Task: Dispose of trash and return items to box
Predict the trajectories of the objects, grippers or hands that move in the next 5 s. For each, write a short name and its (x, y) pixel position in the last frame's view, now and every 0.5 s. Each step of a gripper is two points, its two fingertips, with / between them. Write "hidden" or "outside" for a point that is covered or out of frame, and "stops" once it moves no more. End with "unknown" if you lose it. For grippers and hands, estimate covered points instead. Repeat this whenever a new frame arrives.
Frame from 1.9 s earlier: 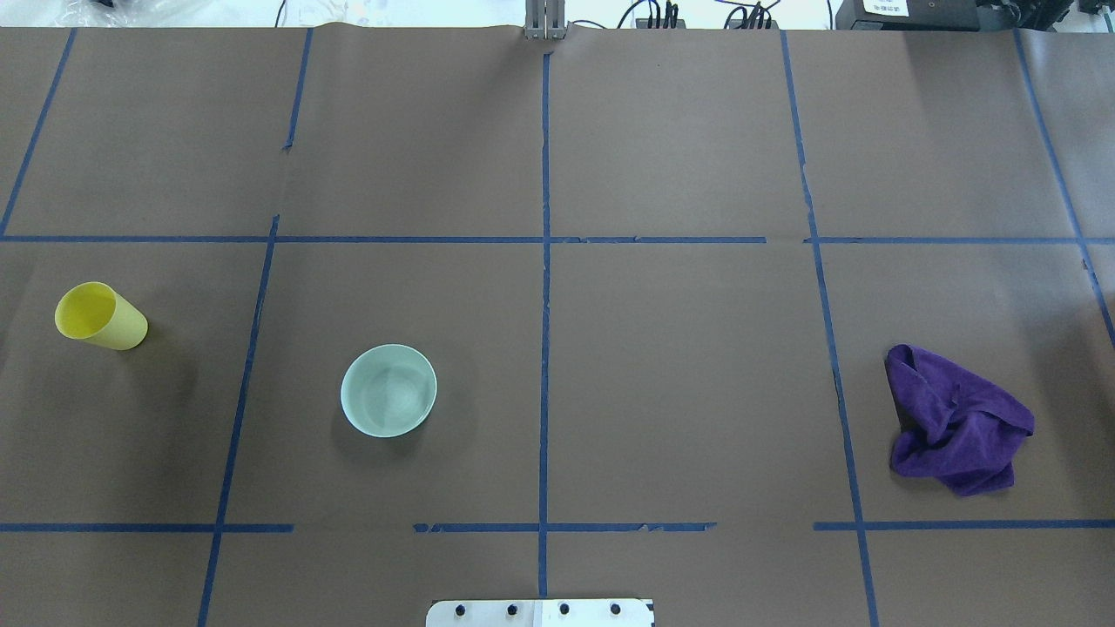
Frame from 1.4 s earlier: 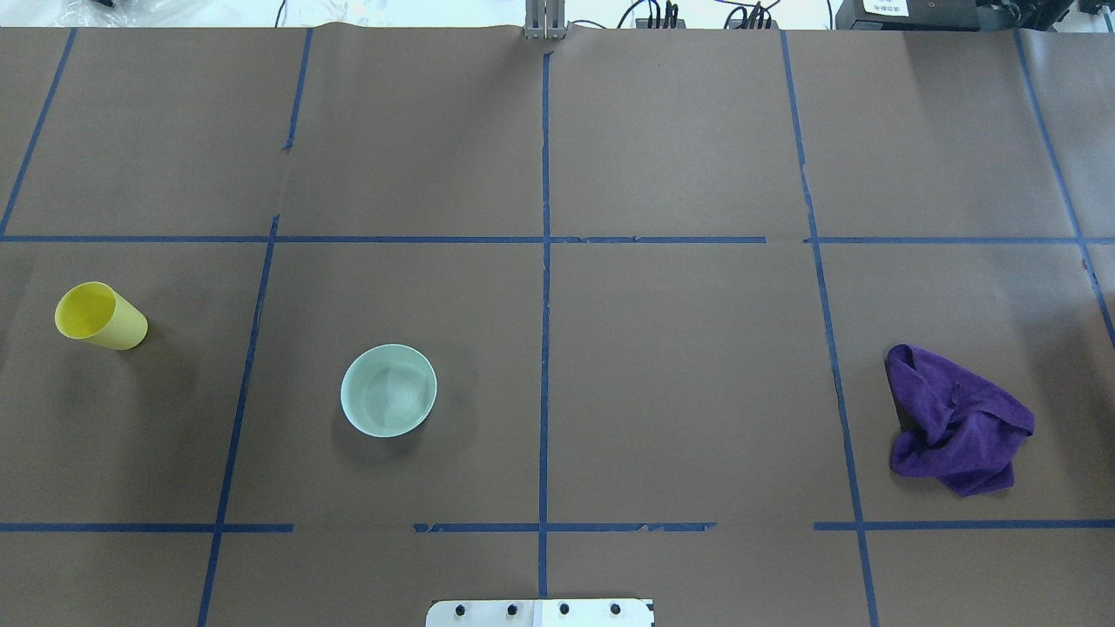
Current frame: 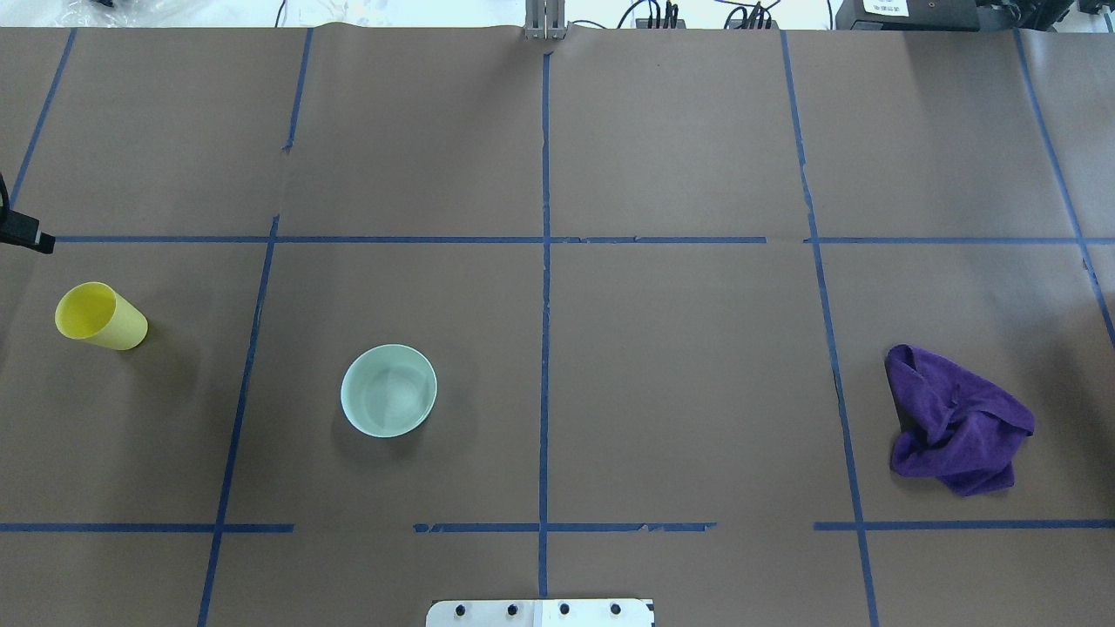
yellow plastic cup: (101, 315) (101, 315) (101, 315) (101, 315) (101, 315) (86, 300) (47, 272) hidden hidden hidden hidden
robot's left gripper: outside/(51, 247) (13, 294)/(75, 296) (26, 309)/(87, 312) (43, 310)/(91, 313) (72, 315)/(81, 315) (70, 306)/(72, 306) outside outside outside outside outside
robot's right gripper: outside outside outside outside outside outside outside (1066, 250)/outside (954, 332)/(1022, 341) (922, 399)/(990, 400) (922, 432)/(990, 430)

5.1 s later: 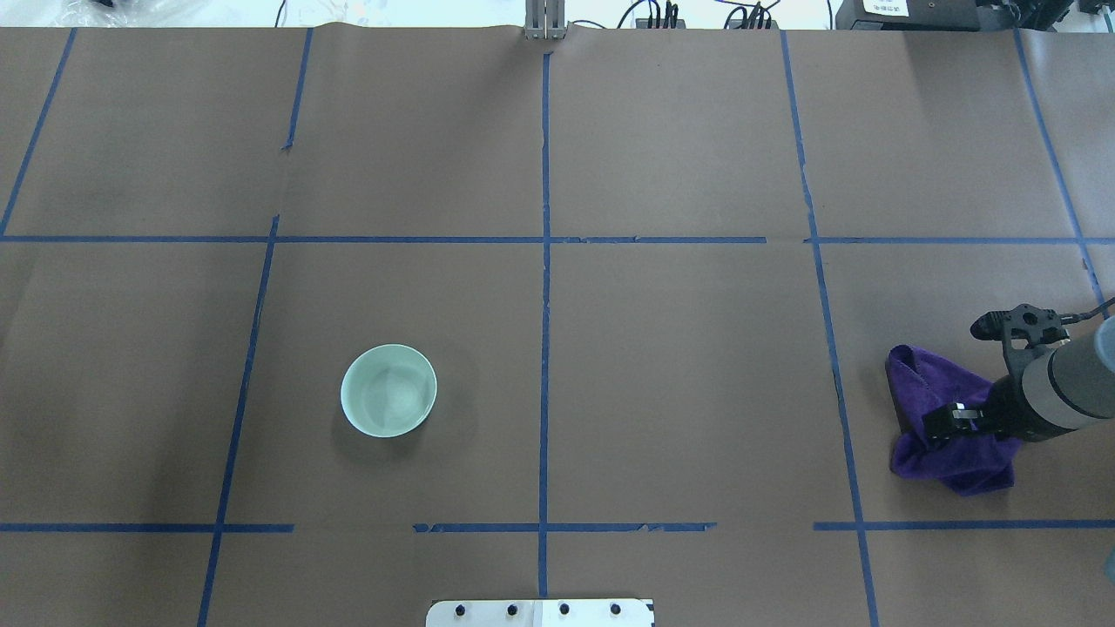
purple cloth: (956, 420) (955, 417) (956, 411) (988, 362) (1019, 314) (1038, 272) (1058, 229) (1078, 193) (1091, 190) hidden hidden
robot's left gripper: outside outside outside outside outside outside outside outside outside outside (21, 229)/(83, 232)
robot's right gripper: (923, 433)/(990, 431) (945, 438)/(975, 438) (984, 423)/(985, 423) (1022, 367)/(1023, 367) (1079, 296)/(1081, 296) outside outside outside outside outside outside

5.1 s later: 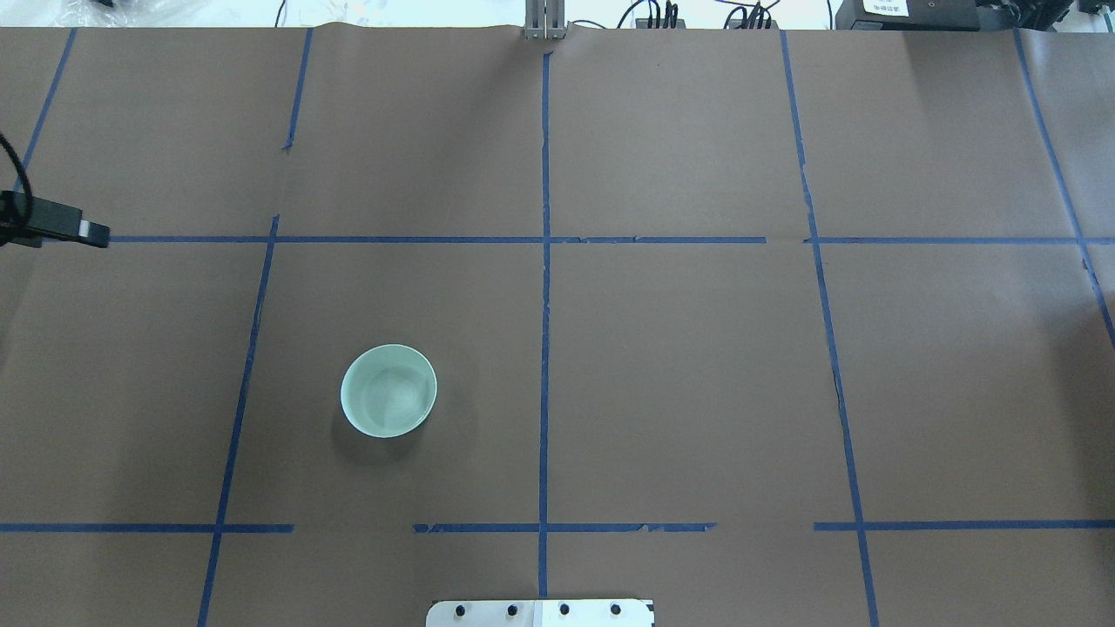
pale green bowl: (388, 390) (388, 390) (388, 390) (388, 390) (388, 390) (389, 388) (392, 382) (387, 367) (338, 283) (247, 222) (159, 192)
robot's left gripper: (49, 238)/(110, 239) (170, 281)/(230, 275) (202, 287)/(262, 280) (276, 335)/(337, 327) (316, 382)/(379, 375) (329, 386)/(381, 380) (354, 386)/(361, 385) (349, 382)/(351, 381) (294, 295)/(297, 295) (216, 231)/(218, 231) (22, 171)/(25, 171)

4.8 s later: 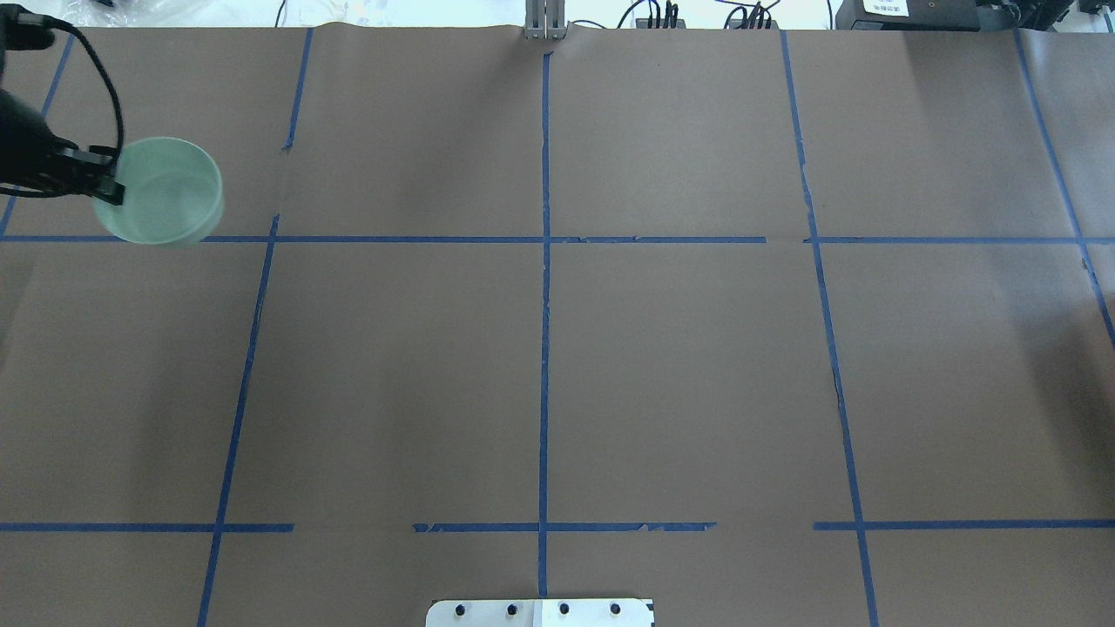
robot's left gripper: (117, 197)/(120, 197) outside outside outside outside outside outside outside outside outside outside

